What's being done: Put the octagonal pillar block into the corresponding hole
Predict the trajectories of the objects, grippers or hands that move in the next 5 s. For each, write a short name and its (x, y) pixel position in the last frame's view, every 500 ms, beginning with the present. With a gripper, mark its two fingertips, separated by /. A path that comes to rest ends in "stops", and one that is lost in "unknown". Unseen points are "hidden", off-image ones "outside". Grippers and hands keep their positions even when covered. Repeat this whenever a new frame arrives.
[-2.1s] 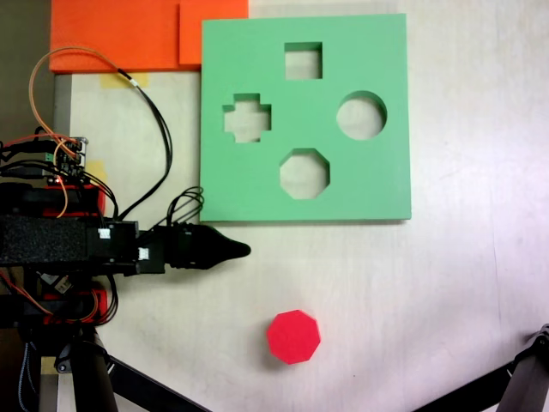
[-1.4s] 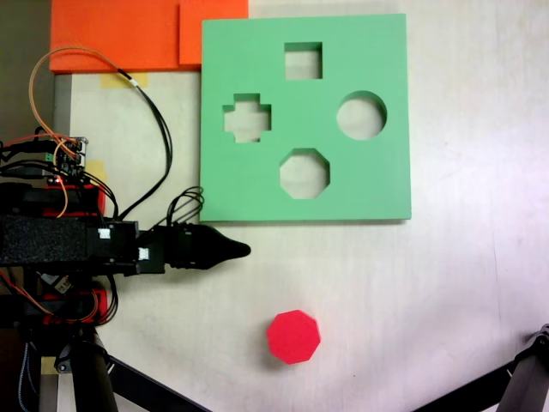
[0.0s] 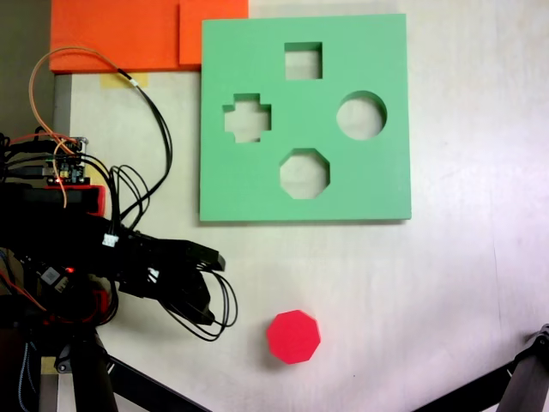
red octagonal pillar block: (293, 336) (293, 336) (293, 336) (293, 336) (290, 332) (281, 322) (275, 287) (275, 223) (285, 188) (303, 166) (301, 161)
black robot gripper: (222, 267)/(212, 321) (251, 275)/(238, 356) (287, 294)/(281, 377) (301, 305)/(296, 381) (296, 305)/(289, 366) (283, 295)/(273, 347) (270, 253)/(260, 308) (265, 188)/(258, 243) (275, 152)/(267, 206) (297, 131)/(286, 182) (294, 127)/(284, 179)

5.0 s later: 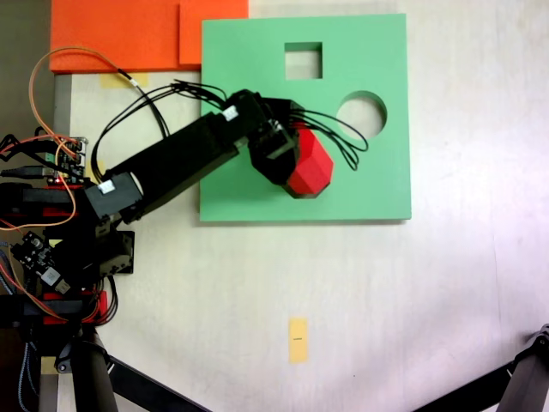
black robot gripper: (294, 127)/(284, 179) (290, 125)/(280, 179) (292, 124)/(281, 180) (293, 126)/(284, 183) (294, 127)/(285, 184) (295, 127)/(285, 184) (298, 129)/(290, 186) (301, 132)/(298, 190) (287, 135)/(293, 196) (256, 142)/(285, 208) (269, 269)/(271, 271)

